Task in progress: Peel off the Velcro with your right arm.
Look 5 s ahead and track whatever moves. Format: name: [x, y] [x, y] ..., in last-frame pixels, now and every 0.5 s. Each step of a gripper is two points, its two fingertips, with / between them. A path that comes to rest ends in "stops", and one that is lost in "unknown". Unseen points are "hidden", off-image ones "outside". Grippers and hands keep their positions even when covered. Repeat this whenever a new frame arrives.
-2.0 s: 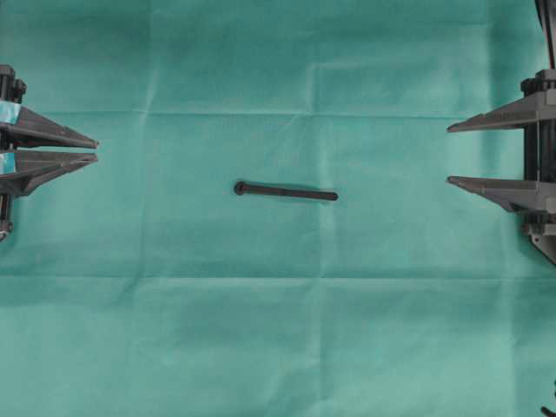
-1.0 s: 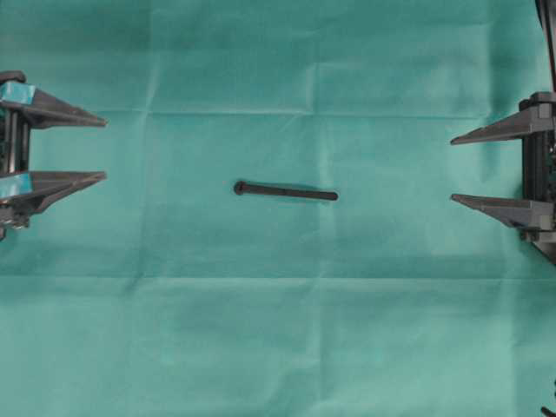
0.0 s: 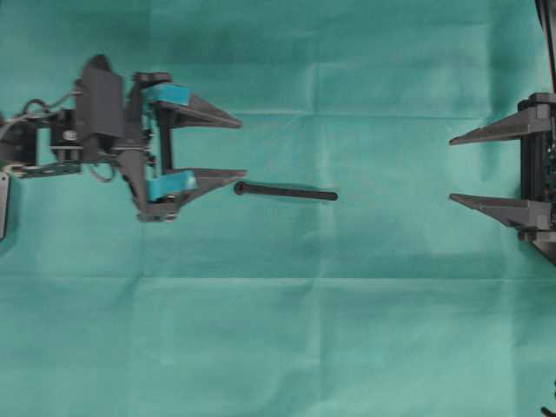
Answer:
black Velcro strap: [285, 191] [285, 191] [285, 191] [285, 191] [285, 191] [285, 191] [285, 187] [292, 184] [297, 180] [286, 172] [247, 157]
robot's left gripper: [248, 123]/[251, 181] [286, 136]/[289, 190] [277, 156]/[280, 206] [282, 162]/[286, 208] [281, 171]/[284, 214] [279, 167]/[283, 209] [279, 188]/[280, 193] [281, 189]/[281, 195] [284, 193]/[285, 200] [271, 183]/[272, 189] [232, 174]/[232, 179]
robot's right gripper: [461, 197]/[459, 151] [462, 198]/[459, 152] [463, 198]/[461, 152] [463, 198]/[461, 152] [463, 199]/[461, 154] [463, 200]/[460, 155] [467, 200]/[465, 155] [468, 198]/[466, 152] [441, 190]/[441, 140] [422, 182]/[426, 131] [370, 165]/[378, 116]

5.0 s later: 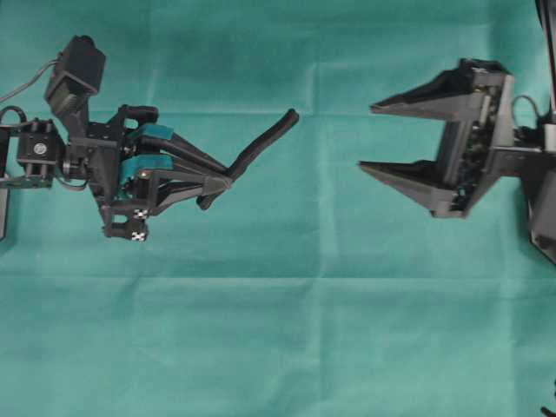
robot's right gripper: [372, 165]/[380, 116] [319, 159]/[326, 113] [304, 160]/[311, 115] [298, 164]/[305, 118] [296, 166]/[303, 121] [294, 169]/[300, 124] [295, 165]/[299, 129] [301, 162]/[304, 137] [302, 162]/[305, 138] [303, 162]/[306, 141] [304, 160]/[306, 144]

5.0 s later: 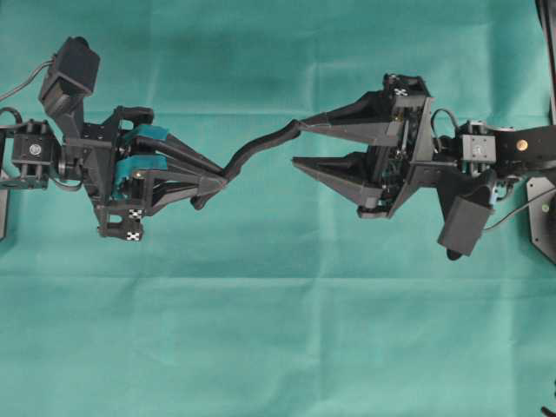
black Velcro strap: [244, 156] [244, 155] [242, 155] [241, 155] [241, 155] [239, 155] [239, 155] [237, 156] [238, 158] [242, 163] [240, 170]
robot's right gripper: [304, 160]/[306, 144] [305, 161]/[307, 146] [302, 159]/[304, 143] [298, 157]/[300, 142] [299, 150]/[299, 148] [299, 149]/[299, 149] [298, 149]/[298, 149] [279, 165]/[279, 165] [262, 173]/[262, 173] [246, 187]/[246, 187] [231, 202]/[231, 202]

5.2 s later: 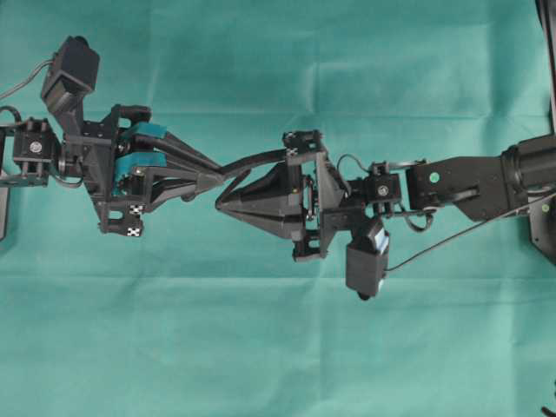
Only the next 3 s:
black Velcro strap: [240, 172] [238, 178] [239, 179] [232, 176] [230, 176] stops
robot's left gripper: [225, 169]/[225, 174] [225, 166]/[225, 171] [228, 167]/[229, 172] [229, 159]/[229, 164] [227, 157]/[228, 162] [225, 153]/[225, 158] [224, 152]/[225, 157]
robot's right gripper: [226, 211]/[226, 211] [211, 231]/[211, 231] [193, 244]/[193, 244] [184, 270]/[184, 270] [187, 277]/[187, 277] [188, 277]/[188, 277] [191, 281]/[189, 275]

